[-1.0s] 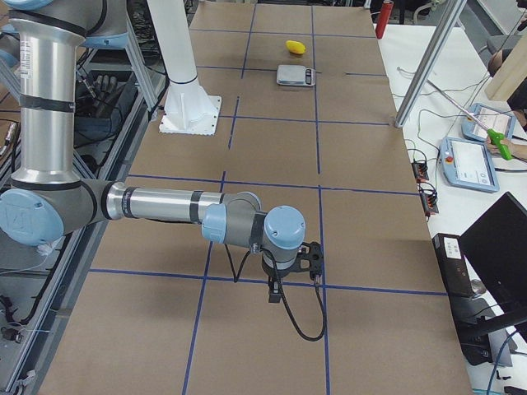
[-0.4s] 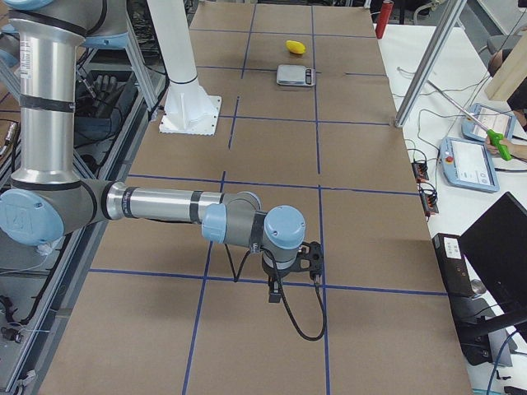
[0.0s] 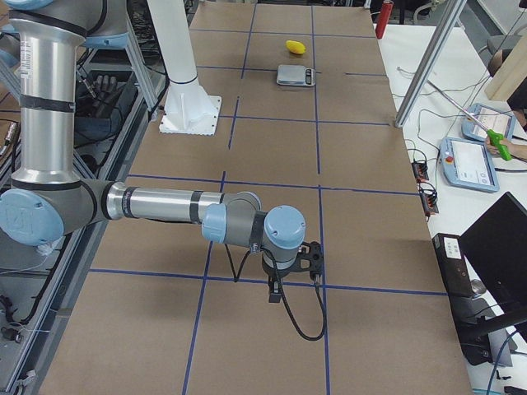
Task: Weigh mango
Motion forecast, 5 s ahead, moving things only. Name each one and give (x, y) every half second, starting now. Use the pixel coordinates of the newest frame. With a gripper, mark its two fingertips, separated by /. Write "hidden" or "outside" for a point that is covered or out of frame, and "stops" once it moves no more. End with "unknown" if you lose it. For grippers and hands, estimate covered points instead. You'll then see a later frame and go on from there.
yellow mango: (296, 47) (296, 47) (296, 47) (296, 47) (296, 47) (296, 31) (296, 16) (296, 27) (296, 39) (295, 52) (295, 66)
right gripper: outside outside outside (297, 44)/(300, 37) (292, 53)/(296, 46) (294, 38)/(296, 31) (295, 22)/(296, 16) (295, 34)/(296, 27) (295, 47)/(296, 39) (295, 59)/(295, 52) (294, 72)/(295, 65)

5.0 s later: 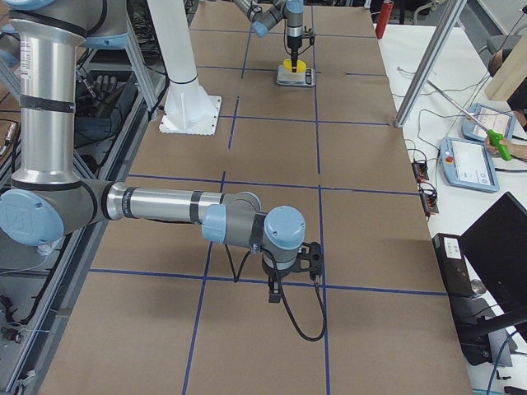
right gripper: (294, 72)/(295, 65) (297, 64)/(297, 57) (300, 52)/(301, 44) (304, 32)/(305, 25) (307, 11)/(308, 4) outside outside outside outside outside outside

